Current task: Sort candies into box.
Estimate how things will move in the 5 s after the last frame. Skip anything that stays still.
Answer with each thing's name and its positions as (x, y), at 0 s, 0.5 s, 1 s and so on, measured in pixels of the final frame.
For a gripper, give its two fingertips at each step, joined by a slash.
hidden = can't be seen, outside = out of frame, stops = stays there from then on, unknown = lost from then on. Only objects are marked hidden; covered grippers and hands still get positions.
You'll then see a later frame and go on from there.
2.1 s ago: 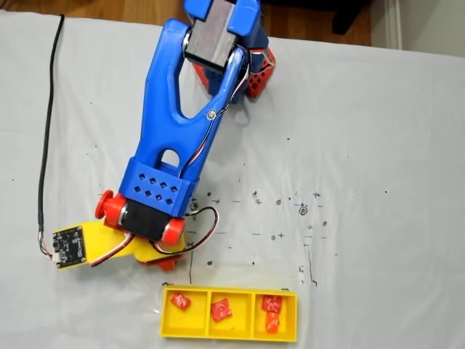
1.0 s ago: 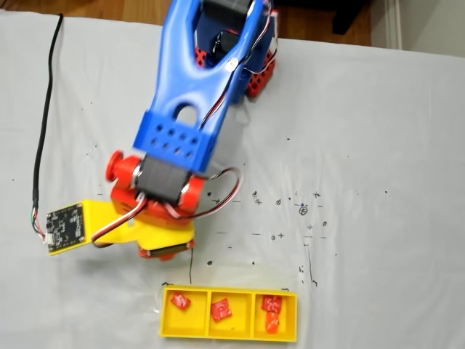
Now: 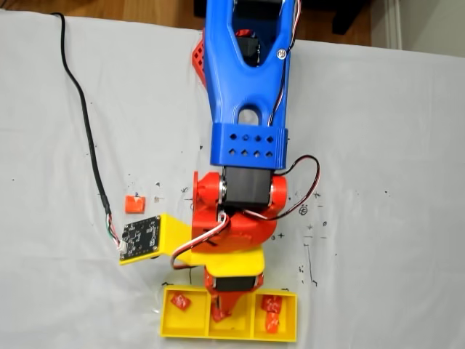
gripper: (233, 309)/(251, 309) (233, 321)/(250, 322) (233, 322)/(292, 324) (212, 295)/(213, 295) (146, 259)/(146, 259) (136, 231)/(136, 231) (119, 228)/(160, 223) (118, 225)/(175, 215) (125, 221)/(176, 210) (129, 229)/(174, 219) (123, 237)/(137, 234)

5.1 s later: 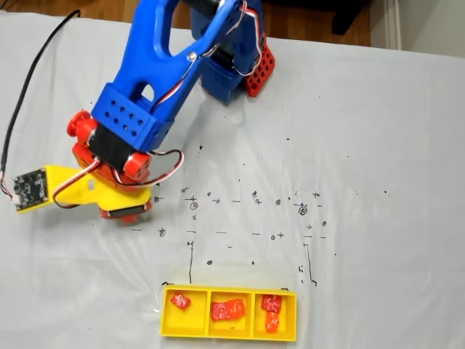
gripper: (120, 239)/(135, 236) (148, 260)/(164, 259) (179, 297)/(196, 298) (188, 319)/(205, 320) (189, 322)/(206, 323) (189, 326)/(220, 328) (189, 325)/(246, 328) (200, 289)/(200, 289) (237, 222)/(237, 222) (230, 185)/(230, 185) (224, 189)/(224, 189)

